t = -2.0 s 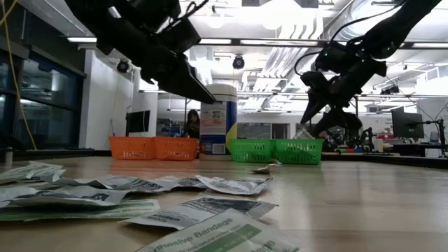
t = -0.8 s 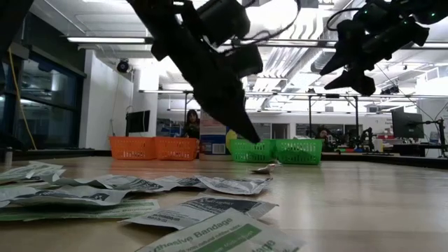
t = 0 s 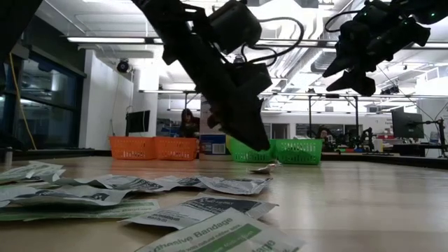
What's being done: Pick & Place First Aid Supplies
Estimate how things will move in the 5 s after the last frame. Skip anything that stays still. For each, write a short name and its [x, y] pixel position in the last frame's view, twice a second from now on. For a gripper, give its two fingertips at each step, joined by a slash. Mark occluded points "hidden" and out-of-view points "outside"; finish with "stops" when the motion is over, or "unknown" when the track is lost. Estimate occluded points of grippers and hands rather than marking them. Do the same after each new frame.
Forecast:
small flat sachet: [264, 169] [265, 168] [266, 167] [268, 167] [259, 144] [194, 104] [154, 98] [137, 126] [133, 136] [133, 141] hidden
robot's left gripper: [263, 137]/[270, 135] [267, 160]/[275, 159] [258, 187]/[265, 190] [262, 190]/[262, 190] [258, 148]/[258, 148] [200, 95]/[200, 95] [149, 89]/[149, 89] [143, 120]/[143, 120] [141, 130]/[141, 130] [140, 132]/[144, 132] [143, 105]/[145, 104]
robot's right gripper: [322, 77]/[326, 90] [324, 78]/[327, 91] [324, 78]/[327, 91] [324, 78]/[328, 91] [325, 79]/[328, 91] [324, 79]/[327, 91] [322, 79]/[326, 91] [322, 84]/[327, 94] stops

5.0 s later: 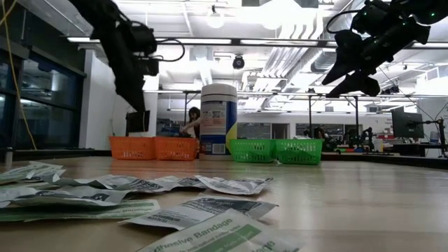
green and white wrapped bandage: [10, 174] [10, 174] [10, 174] [10, 174] [8, 175] [10, 165] [19, 139] [29, 112] [220, 27] [240, 29] [256, 30]
robot's left gripper: [143, 105]/[145, 104] [108, 84]/[102, 79] [34, 73]/[15, 61] outside outside outside outside [21, 103]/[21, 103] [220, 25]/[220, 25] [255, 28]/[255, 28] [256, 29]/[256, 29]
robot's right gripper: [322, 85]/[328, 95] [322, 82]/[327, 93] [323, 78]/[326, 90] [323, 77]/[325, 89] [323, 75]/[325, 88] [325, 76]/[327, 89] [325, 75]/[327, 88] [327, 63]/[326, 78] [315, 26]/[307, 43] [293, 29]/[293, 39] [272, 26]/[274, 30]

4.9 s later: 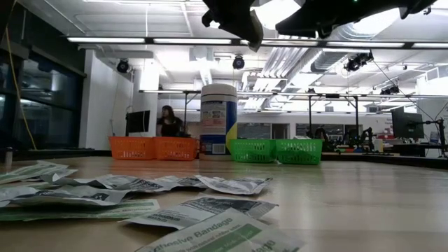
green and white wrapped bandage: [256, 30] [256, 30] [256, 30] [256, 30] [256, 30] [260, 38] [270, 60] [293, 91] [298, 117] [300, 141] hidden
robot's left gripper: [256, 29]/[256, 29] [256, 29]/[256, 29] [256, 28]/[256, 28] [257, 28]/[257, 28] [257, 28]/[257, 28] [256, 29]/[260, 29] [215, 22]/[220, 25] [171, 41]/[173, 44] [160, 49]/[162, 50] [156, 56]/[156, 57] [159, 56]/[158, 56]
robot's right gripper: [275, 28]/[278, 32] [255, 17]/[259, 18] [251, 22]/[256, 20] [251, 28]/[254, 27] [250, 26]/[250, 26] [251, 31]/[251, 31] [264, 57]/[264, 57] [288, 91]/[288, 91] [291, 112]/[291, 112] [294, 140]/[294, 140] [295, 141]/[295, 141]

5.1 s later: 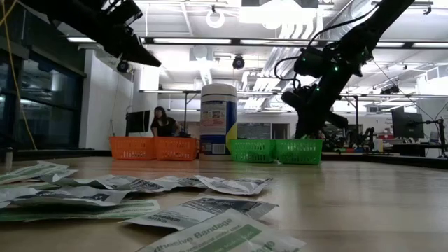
green and white wrapped bandage: [28, 172] [28, 172] [28, 172] [28, 172] [28, 172] [28, 172] [26, 172] [27, 170] [34, 155] [137, 74] [222, 8]
white printed wipe packet: [42, 176] [42, 176] [42, 176] [42, 176] [42, 176] [42, 176] [42, 176] [38, 175] [31, 176] stops
robot's left gripper: [160, 54]/[160, 54] [160, 54]/[159, 54] [153, 63]/[150, 59] [109, 75]/[98, 65] [59, 107]/[39, 93] [56, 145]/[35, 137] [55, 154]/[33, 148] [36, 151]/[33, 150] [48, 126]/[48, 126] [153, 58]/[153, 58] outside
robot's right gripper: [296, 139]/[297, 140] [292, 126]/[303, 132] [294, 92]/[302, 101] [297, 59]/[300, 71] [298, 52]/[298, 65] [298, 47]/[297, 61] [297, 47]/[296, 62] [297, 49]/[296, 63] [297, 49]/[296, 63] [296, 47]/[295, 61] [279, 9]/[275, 25]

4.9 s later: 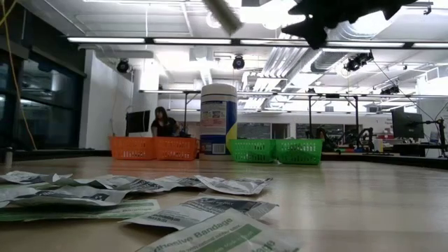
green and white wrapped bandage: [220, 9] [232, 6] [244, 3] [246, 2] [248, 4] [259, 41] [286, 87] [300, 113] [301, 126] [302, 137] [300, 137]
robot's left gripper: outside outside outside outside outside outside outside [174, 22]/[177, 23] [167, 31]/[167, 32] [167, 35]/[166, 35] [164, 28]/[163, 28]
robot's right gripper: [287, 16]/[282, 32] outside/[259, 14] [252, 0]/[250, 15] [252, 1]/[251, 7] [252, 9]/[252, 9] [255, 32]/[255, 32] [292, 94]/[292, 94] [305, 129]/[305, 129] [309, 138]/[309, 138] [308, 137]/[309, 137] [302, 126]/[309, 131]

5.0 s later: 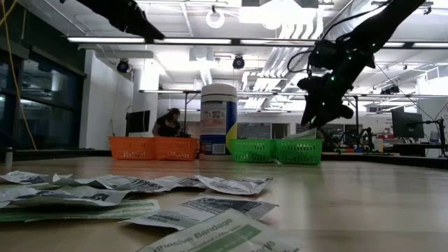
robot's left gripper: [164, 28]/[163, 28] [157, 22]/[156, 20] [143, 34]/[137, 28] [125, 41]/[114, 31] [79, 86]/[58, 74] [44, 132]/[23, 124] [14, 141]/[6, 134] [5, 139]/[14, 122] [3, 161]/[15, 144] [6, 172]/[16, 159] [15, 167]/[21, 156]
robot's right gripper: [302, 126]/[309, 131] [300, 98]/[306, 104] [302, 76]/[306, 83] [303, 64]/[304, 72] [303, 62]/[304, 70] [303, 62]/[303, 70] [303, 60]/[303, 68] [302, 57]/[301, 66] [300, 57]/[299, 65] [300, 49]/[298, 59] [273, 46]/[270, 61]

